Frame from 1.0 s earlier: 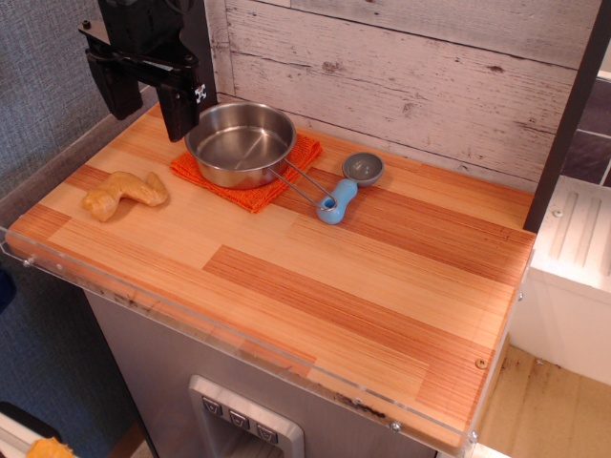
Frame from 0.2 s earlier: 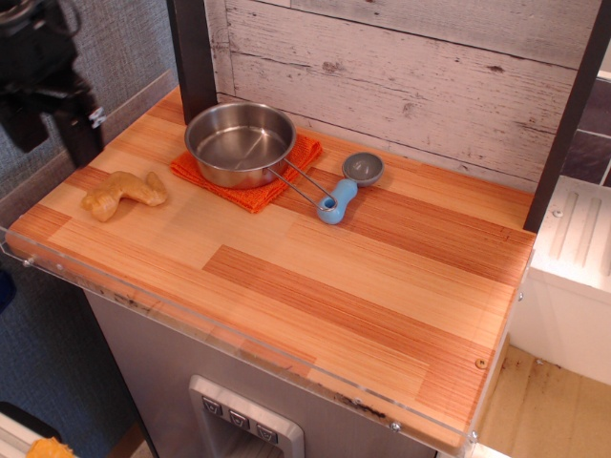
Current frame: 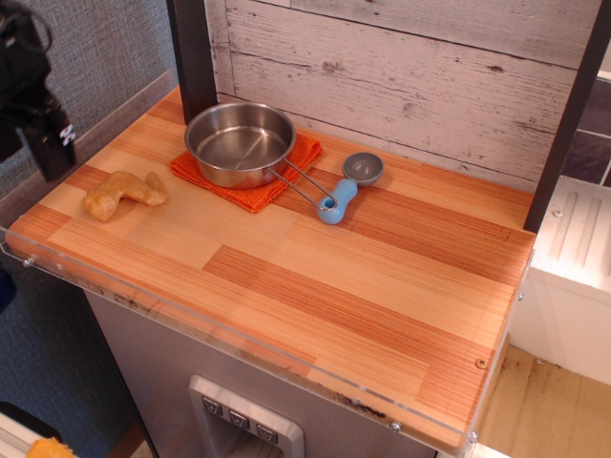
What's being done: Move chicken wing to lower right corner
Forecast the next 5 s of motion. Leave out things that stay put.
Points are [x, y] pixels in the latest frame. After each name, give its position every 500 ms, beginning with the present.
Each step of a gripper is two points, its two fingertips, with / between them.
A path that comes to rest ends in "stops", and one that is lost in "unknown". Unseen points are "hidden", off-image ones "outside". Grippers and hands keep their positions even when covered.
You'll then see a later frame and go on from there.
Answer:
toy chicken wing: [123, 194] [123, 194] [123, 194] [125, 179] [120, 185] [202, 192] [343, 257] [346, 291] [348, 304] stops
black robot gripper: [5, 159]/[52, 179] [42, 192]/[88, 214] [78, 198]/[122, 224] [82, 187]/[113, 208] [74, 201]/[106, 219] [154, 209]/[190, 230] [285, 267]/[322, 299] [290, 296]/[323, 329] [288, 296]/[331, 343] [184, 221]/[236, 251] [122, 181]/[178, 200]

